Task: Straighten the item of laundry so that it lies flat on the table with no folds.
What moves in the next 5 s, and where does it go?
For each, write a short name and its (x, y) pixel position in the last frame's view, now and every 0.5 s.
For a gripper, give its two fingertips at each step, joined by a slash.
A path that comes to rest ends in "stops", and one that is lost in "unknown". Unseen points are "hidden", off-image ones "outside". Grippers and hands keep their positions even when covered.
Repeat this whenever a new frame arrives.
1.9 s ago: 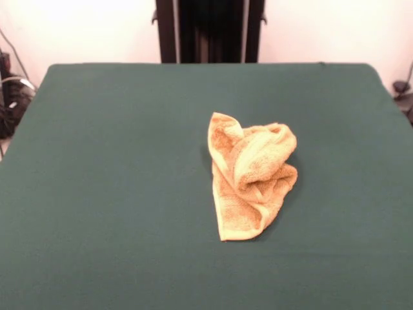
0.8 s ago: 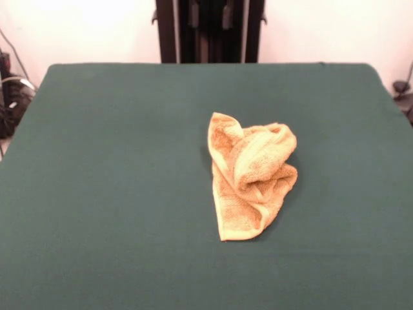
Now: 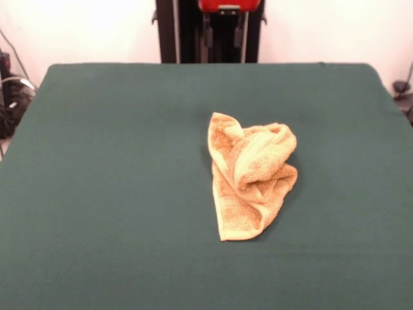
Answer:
gripper: (239, 47)/(216, 47) (250, 52)/(226, 52) (258, 62)/(234, 63) (253, 78)/(227, 78) (249, 89)/(221, 89) (248, 107)/(221, 106) (247, 117)/(221, 117) (231, 122)/(207, 122) (217, 132)/(194, 132) (210, 136)/(187, 136) (212, 110)/(188, 109)

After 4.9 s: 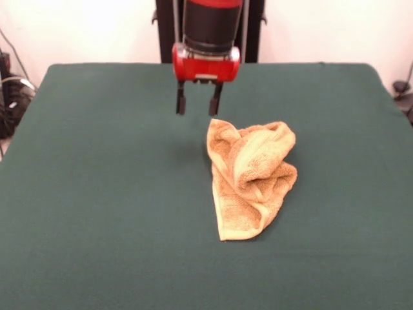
gripper: (212, 114)/(188, 113) (216, 101)/(190, 99) (235, 101)/(210, 100) (242, 106)/(218, 106) (243, 117)/(221, 118) (249, 121)/(225, 122) (253, 129)/(229, 129) (242, 134)/(219, 134) (241, 135)/(218, 135) (231, 135)/(226, 135) (221, 134)/(221, 134)

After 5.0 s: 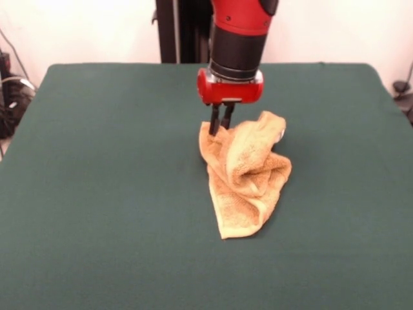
orange towel: (243, 170) (237, 143) (213, 89) (190, 77) (173, 55) (166, 27) (221, 5) (187, 16) (215, 41) (218, 68) (225, 74)
gripper: (221, 134)/(221, 134) (222, 97)/(222, 97) (219, 25)/(219, 25) outside outside outside outside outside outside outside (235, 49)/(235, 49)

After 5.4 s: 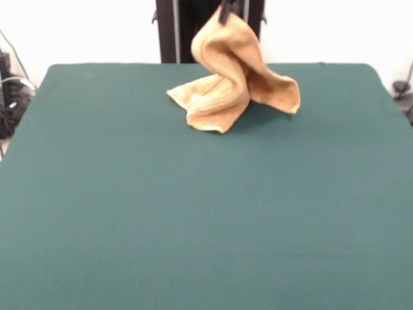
orange towel: (231, 77) (228, 75) (247, 86) (265, 96) (276, 105) (276, 112) (269, 111) (264, 110) (276, 109) (291, 114) (279, 118)
gripper: (229, 21)/(229, 21) (226, 6)/(226, 6) (273, 49)/(273, 49) (332, 58)/(332, 58) (367, 67)/(367, 67) (354, 81)/(354, 81) (312, 70)/(312, 70) (298, 68)/(298, 68) (342, 61)/(342, 61) (335, 57)/(335, 57) (288, 54)/(288, 54)

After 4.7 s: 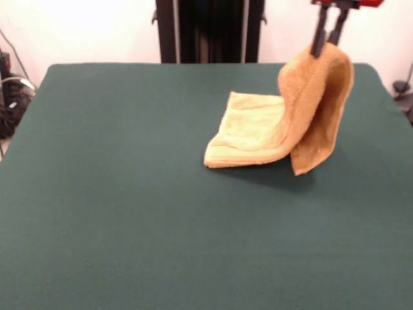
orange towel: (289, 116) (275, 119) (247, 136) (218, 145) (177, 151) (158, 150) (146, 148) (134, 140) (138, 148) (142, 153) (141, 153)
gripper: (319, 56)/(319, 56) (282, 55)/(282, 55) (216, 77)/(216, 77) (122, 94)/(122, 94) (89, 89)/(89, 89) (70, 86)/(70, 86) (71, 78)/(71, 78) (74, 60)/(74, 60) (74, 77)/(72, 76) (102, 92)/(81, 88) (108, 78)/(85, 73)

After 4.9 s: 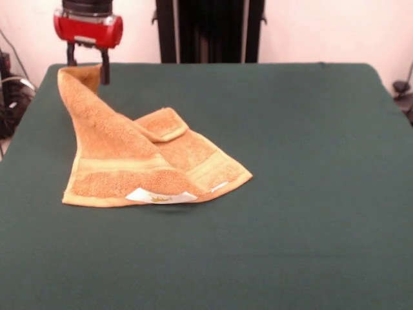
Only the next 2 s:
gripper: (107, 82)/(84, 78) (113, 10)/(89, 2) outside (137, 14)/(112, 6) (158, 39)/(135, 34)

